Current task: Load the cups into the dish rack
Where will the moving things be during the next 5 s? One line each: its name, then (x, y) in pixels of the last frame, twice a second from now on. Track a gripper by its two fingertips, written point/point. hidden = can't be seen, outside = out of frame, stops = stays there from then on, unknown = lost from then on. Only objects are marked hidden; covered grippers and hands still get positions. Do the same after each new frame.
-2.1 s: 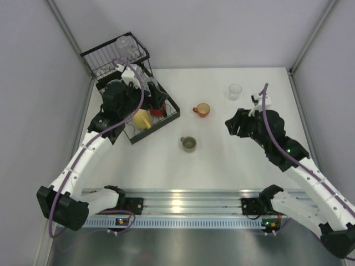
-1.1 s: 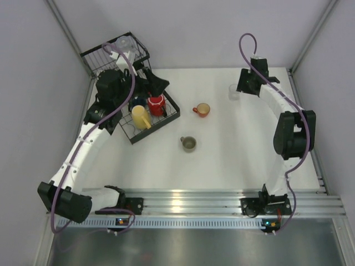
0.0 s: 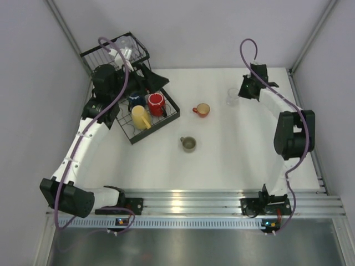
clear glass tumbler: (232, 96) (221, 82) (206, 80) (202, 81) (201, 83) (200, 83) (181, 63) (156, 38) hidden hidden hidden
robot's left gripper: (157, 81)/(168, 79) (178, 81)/(182, 73) (191, 83)/(192, 73) (198, 86)/(196, 75) (199, 86)/(197, 76) (198, 85)/(197, 78) (189, 72)/(191, 67) (132, 39)/(142, 36) (92, 58)/(103, 55) (93, 58)/(103, 55) (92, 61)/(102, 58)
robot's right gripper: (239, 95)/(240, 95) (231, 80)/(231, 80) (216, 77)/(216, 77) (211, 78)/(211, 78) (210, 81)/(210, 81) (209, 82)/(210, 82) (209, 91)/(214, 88) (215, 97)/(221, 93) (217, 99)/(225, 95) (215, 100)/(223, 96) (215, 100)/(222, 97)

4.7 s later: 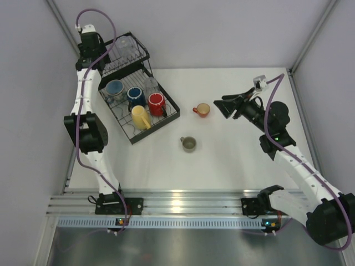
robot's left gripper: (93, 61)/(103, 58) (91, 61)/(101, 57) (89, 60)/(102, 56) (88, 53)/(102, 48) (116, 63)/(127, 58) (134, 90)/(146, 87) (115, 77)/(129, 72) (127, 91)/(139, 87) (127, 109)/(137, 105) (133, 108)/(143, 104) (140, 107)/(148, 103)
robot's right gripper: (215, 100)/(223, 96) (215, 100)/(222, 97) (215, 101)/(222, 97) (215, 103)/(223, 101) (207, 109)/(215, 108) (206, 97)/(215, 97) (207, 101)/(215, 100) (205, 106)/(213, 105) (205, 110)/(213, 108) (204, 111)/(212, 109) (206, 110)/(209, 110)

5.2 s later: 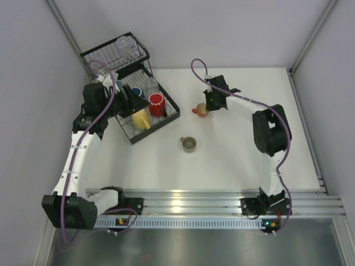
small orange cup: (201, 110) (201, 93) (197, 89) (191, 97) (188, 99) (186, 102) (173, 78) (158, 51) (140, 41) (116, 48) (110, 51)
robot's left gripper: (142, 107)/(150, 103) (156, 104)/(160, 98) (174, 99)/(174, 90) (179, 105)/(178, 97) (181, 109)/(180, 102) (179, 108)/(179, 106) (178, 104)/(178, 102) (172, 70)/(173, 69) (130, 46)/(133, 46) (106, 55)/(108, 54) (107, 57)/(109, 57)
robot's right gripper: (207, 109)/(208, 109) (209, 87)/(210, 87) (202, 86)/(203, 85) (197, 90)/(198, 89) (192, 94)/(193, 93) (190, 95)/(191, 94) (190, 100)/(197, 93) (207, 105)/(216, 98) (217, 107)/(227, 101) stops

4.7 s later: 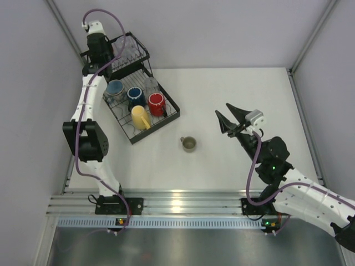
small orange cup: (109, 50) (111, 52) (111, 53) (113, 55) (114, 57) stops
robot's left gripper: (105, 53)/(107, 53) (107, 57)/(110, 57) (107, 57)/(110, 56) (106, 56)/(111, 55) (110, 54)/(116, 53) (114, 52)/(121, 51) (112, 52)/(118, 50) (100, 47)/(107, 44) (124, 96)/(130, 93) (147, 117)/(152, 115) (132, 112)/(135, 111)
robot's right gripper: (217, 109)/(226, 103) (216, 109)/(225, 103) (215, 110)/(225, 103) (217, 109)/(227, 103) (217, 109)/(227, 103) (215, 109)/(225, 103) (215, 110)/(224, 104) (206, 104)/(215, 100) (195, 122)/(201, 120) (191, 135)/(197, 133) (193, 137)/(199, 135)

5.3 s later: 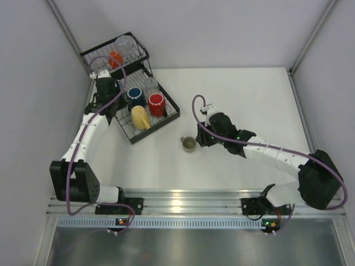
robot's left gripper: (123, 102)/(123, 102) (121, 93)/(121, 93) (126, 96)/(126, 96) (130, 93)/(130, 93) (127, 88)/(127, 88) (127, 108)/(127, 108) (130, 115)/(130, 115) (134, 114)/(134, 114) (131, 117)/(131, 117) (135, 102)/(135, 102) (143, 103)/(143, 103)
robot's right gripper: (197, 139)/(203, 136) (197, 134)/(203, 131) (198, 132)/(204, 129) (200, 130)/(206, 127) (201, 128)/(207, 126) (196, 132)/(203, 130) stops

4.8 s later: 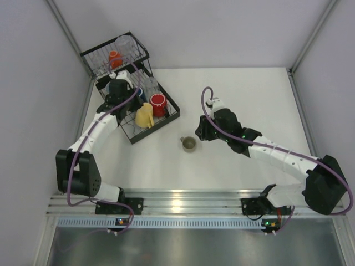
robot's left gripper: (143, 102)/(143, 102) (141, 105)/(141, 105) (138, 106)/(138, 106) (136, 108)/(136, 108) (145, 96)/(145, 96) (149, 104)/(149, 104) (146, 104)/(146, 104) (142, 106)/(142, 106) (140, 109)/(140, 109) stops
robot's right gripper: (196, 131)/(203, 130) (196, 131)/(203, 129) (196, 131)/(203, 129) (197, 131)/(203, 129) (197, 132)/(204, 130) (198, 131)/(204, 130) (198, 131)/(204, 130) (189, 122)/(196, 120) (171, 109)/(178, 106) (168, 112)/(176, 109) (167, 110)/(173, 108)

